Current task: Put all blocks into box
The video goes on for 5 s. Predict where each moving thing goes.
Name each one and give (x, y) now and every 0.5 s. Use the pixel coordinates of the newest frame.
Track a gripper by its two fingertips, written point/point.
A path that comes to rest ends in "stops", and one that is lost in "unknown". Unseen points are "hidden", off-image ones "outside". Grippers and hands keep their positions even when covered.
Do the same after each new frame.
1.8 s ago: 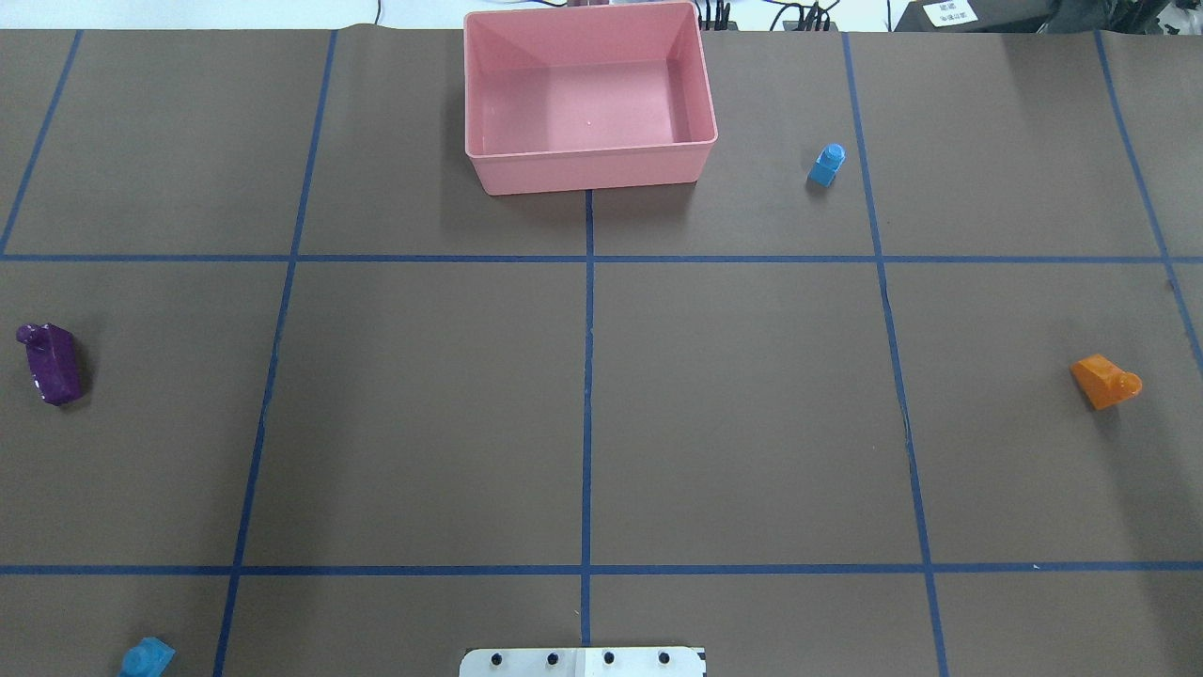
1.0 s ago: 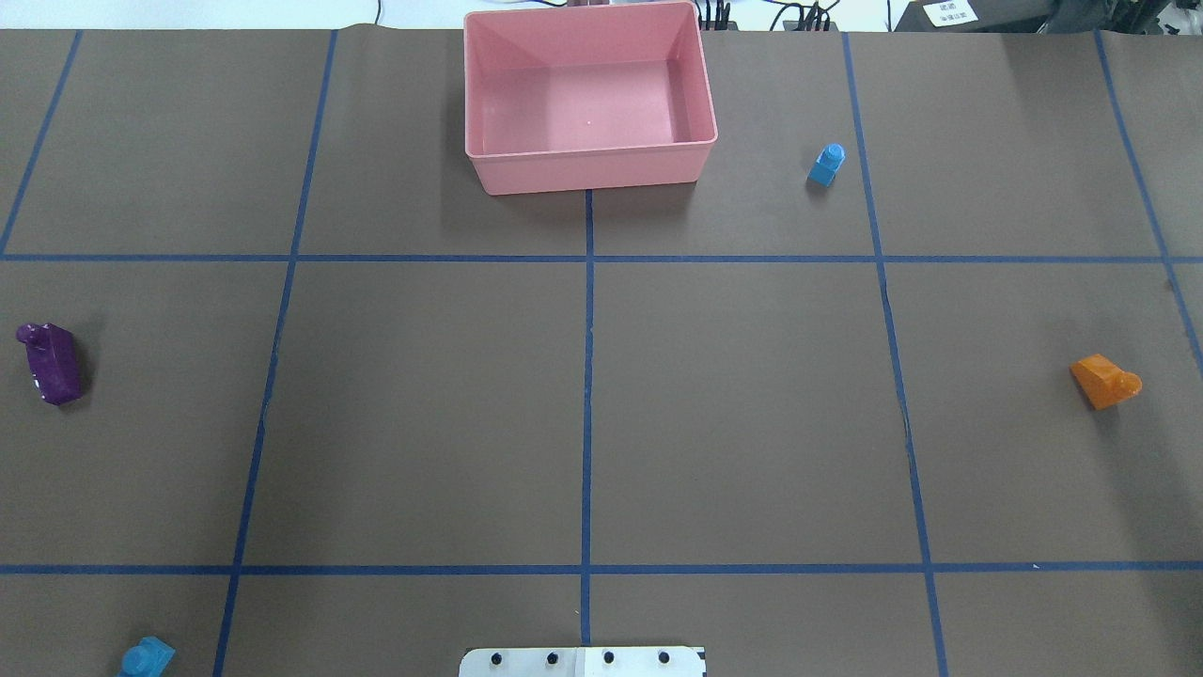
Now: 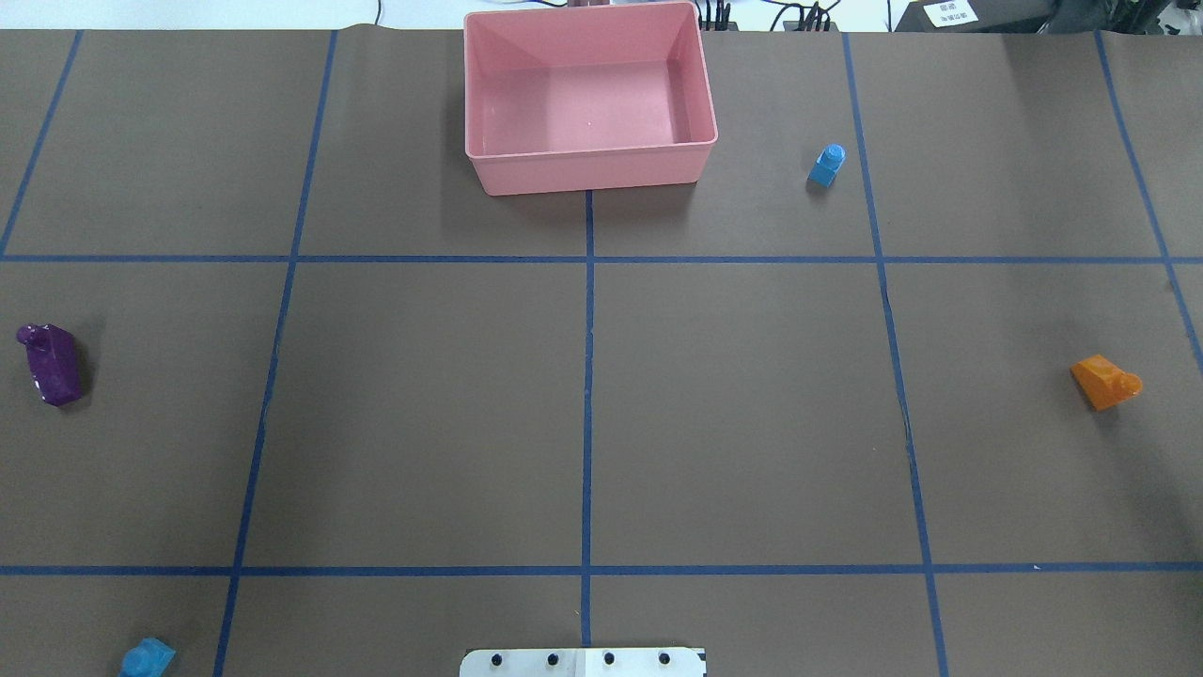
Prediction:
orange block: (1105, 382) (1105, 382) (1105, 382) (1108, 379) (1099, 360) (1050, 298) (968, 212) (845, 138) (722, 65) (677, 80) (680, 85)
robot's right gripper: outside (1132, 333)/(1197, 311) (1090, 372)/(1148, 354) (1096, 394)/(1133, 382) (1091, 390)/(1111, 383) (1040, 311)/(1063, 304) (928, 202)/(953, 199) (805, 99)/(831, 99) (701, 72)/(727, 72) (661, 92)/(685, 91) (667, 93)/(700, 92)

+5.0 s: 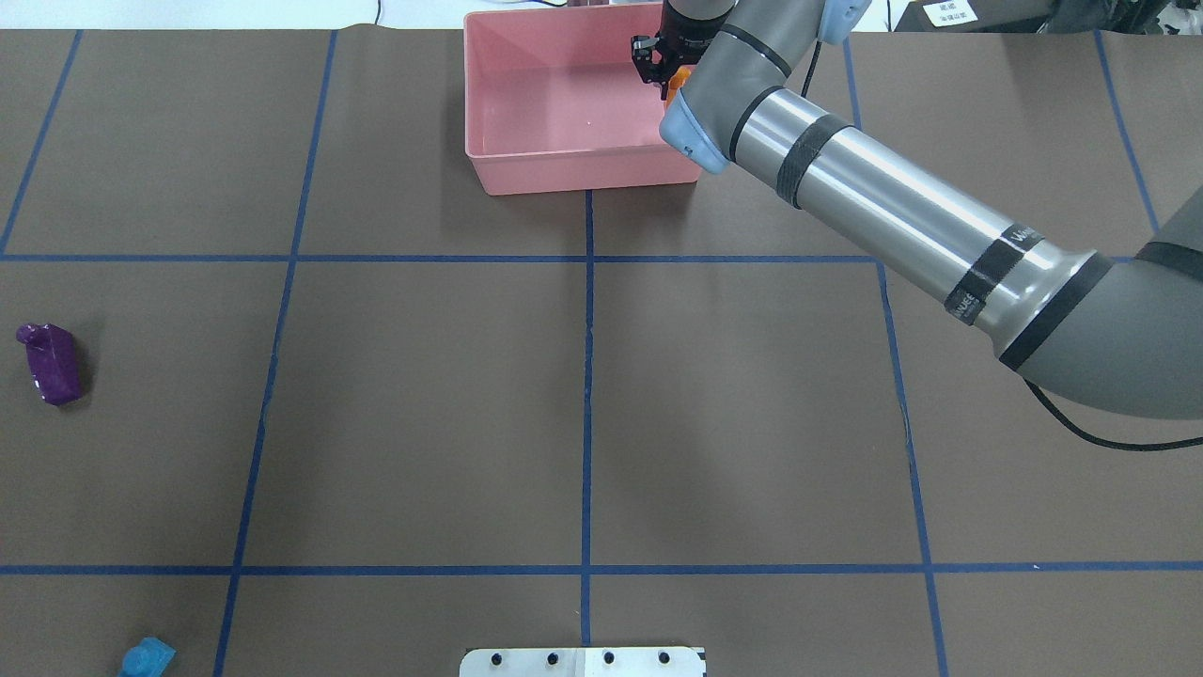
orange block: (680, 85) (678, 100) (675, 116) (673, 128) stops
purple block: (51, 363) (51, 363) (51, 363) (51, 363) (51, 363) (51, 363) (51, 363) (52, 364) (120, 310) (214, 236) (369, 133)
robot's left gripper: outside outside outside outside outside outside/(40, 321) (10, 342)/(78, 328) (41, 343)/(77, 336) (88, 315)/(112, 311) (211, 208)/(234, 209) (362, 109)/(386, 108)
robot's right gripper: (667, 94)/(699, 92) (662, 81)/(727, 78) (700, 62)/(772, 60) (829, 117)/(908, 107) (1053, 177)/(1141, 153) outside outside stops

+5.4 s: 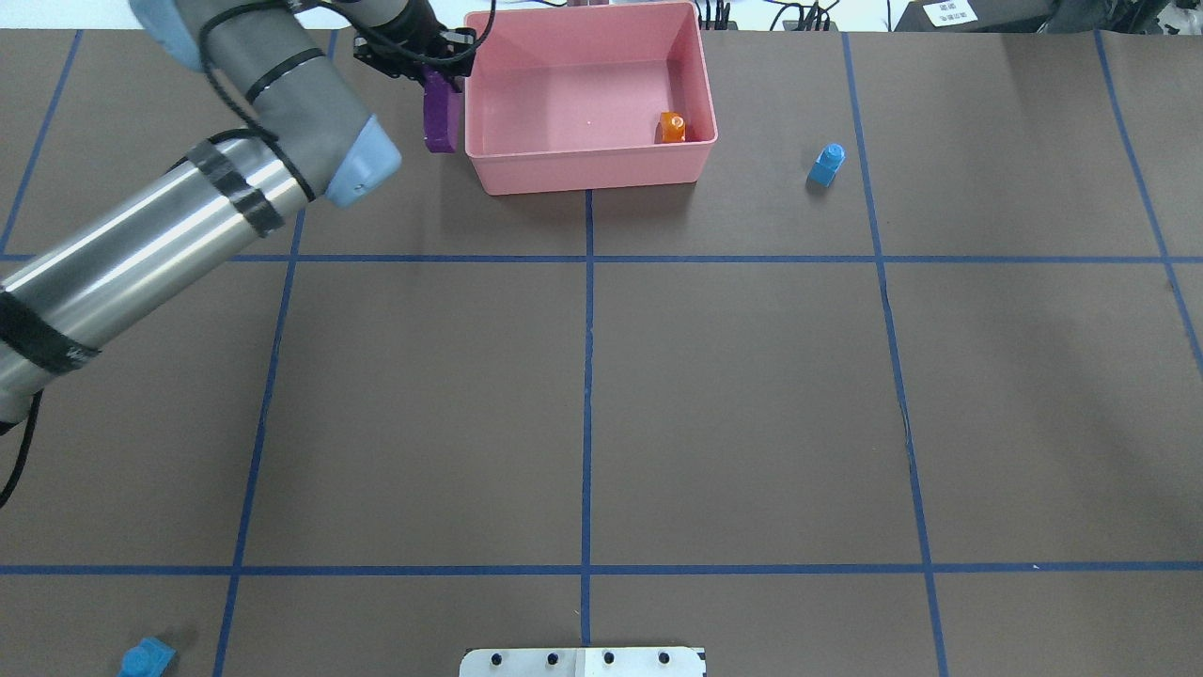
purple block: (440, 109) (492, 87) (524, 117) stops
robot's left gripper: (465, 70)/(490, 71) (485, 75)/(526, 72) (473, 95)/(541, 92) (413, 145)/(482, 144) (281, 218)/(354, 231) (98, 293)/(170, 327) (64, 303)/(135, 339) stops
robot's right gripper: outside outside outside outside (1071, 187)/(1143, 176) (961, 174)/(1035, 175) (857, 173)/(923, 185) (805, 155)/(868, 171) (791, 159)/(850, 176) (798, 168)/(844, 181) (830, 146)/(853, 151)

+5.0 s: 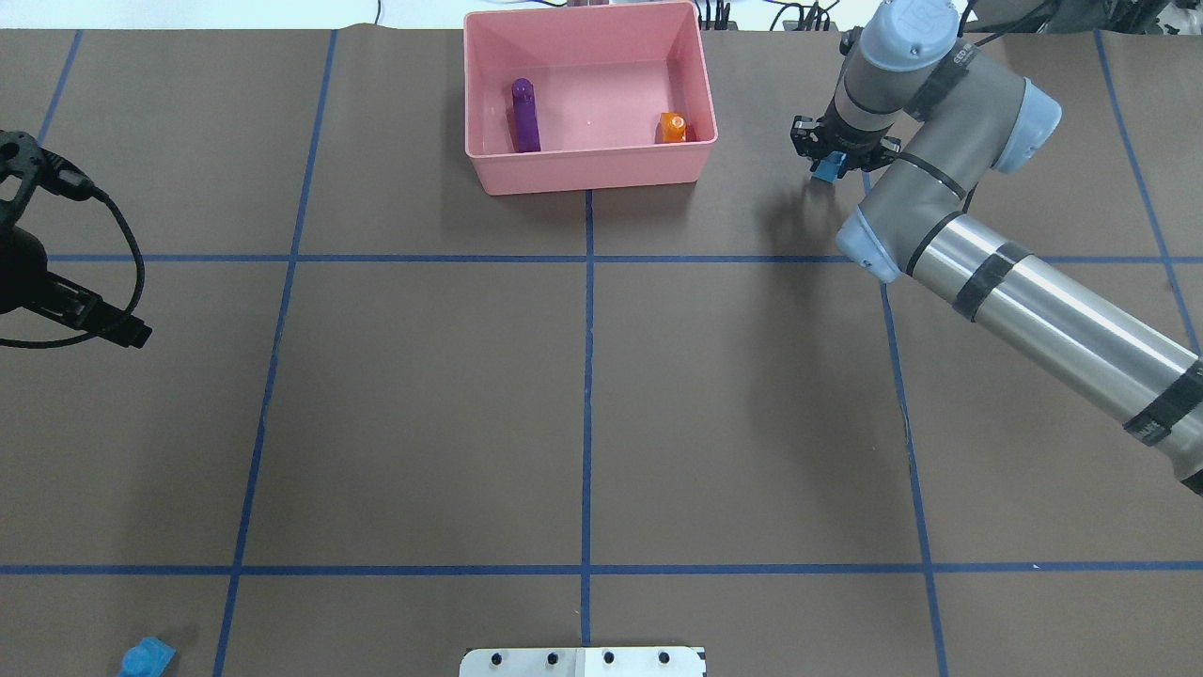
small blue block: (829, 164) (803, 94) (745, 62) (653, 81) (616, 104) (587, 140) (575, 152) stops
robot's left gripper: (72, 302)/(143, 336) (43, 314)/(116, 348) outside/(44, 375) outside/(38, 377) outside/(38, 378) outside/(38, 377) outside/(39, 383) outside/(41, 447) (39, 515)/(112, 547) (69, 587)/(133, 629) (76, 644)/outside
robot's right gripper: (829, 147)/(853, 152) (798, 103)/(823, 108) (709, 65)/(735, 68) (623, 82)/(649, 82) (604, 116)/(628, 114) (591, 120)/(631, 117) (586, 99)/(655, 97) (663, 98)/(737, 97) (822, 123)/(901, 113) (927, 141)/(1008, 127) (940, 145)/(1021, 130)

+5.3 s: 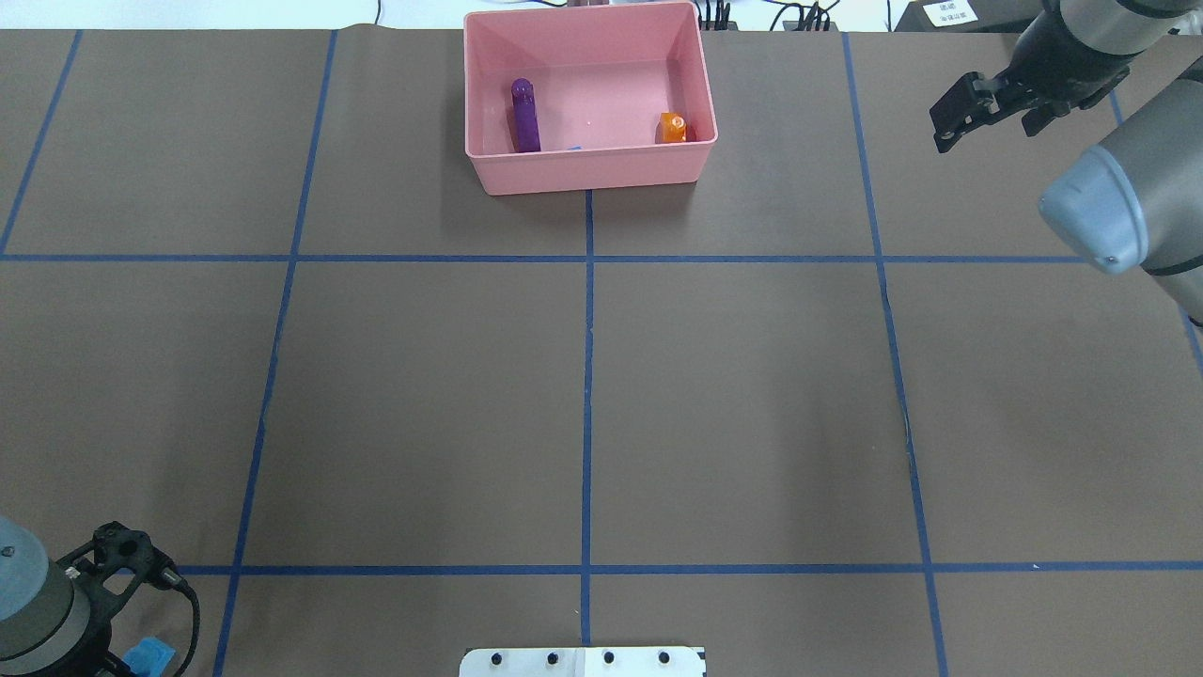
long blue block: (147, 660) (147, 660) (150, 662) (155, 663) (168, 652) (237, 582) (331, 459) (409, 337) (504, 189) (554, 85) (580, 99)
robot's left gripper: (75, 654)/outside (87, 670)/outside outside outside outside (217, 588)/(245, 596) (315, 460)/(345, 461) (409, 305)/(440, 300) (497, 156)/(526, 149) (533, 75)/(559, 66) (557, 76)/(581, 65)
robot's right gripper: (940, 145)/(1021, 129) (939, 144)/(1020, 128) (939, 145)/(1020, 129) (937, 143)/(1018, 127) (937, 144)/(1018, 128) (947, 146)/(1028, 130) (1025, 169)/(1104, 146) (1127, 225)/outside (1199, 286)/outside outside outside

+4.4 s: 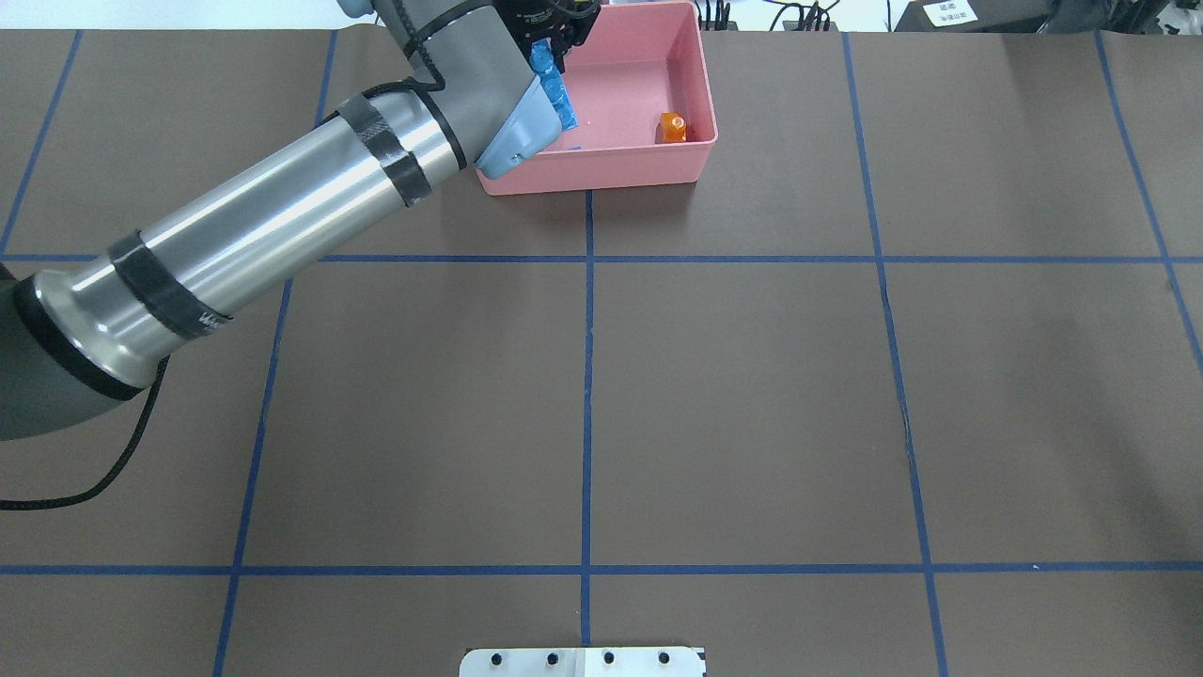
long blue block: (551, 83) (577, 97) (595, 105) stops
robot's left gripper: (529, 79)/(555, 70) (554, 73)/(578, 62) (561, 99)/(622, 74) (519, 138)/(591, 122) (321, 252)/(393, 259) (136, 320)/(204, 346) (97, 328)/(164, 355) stops

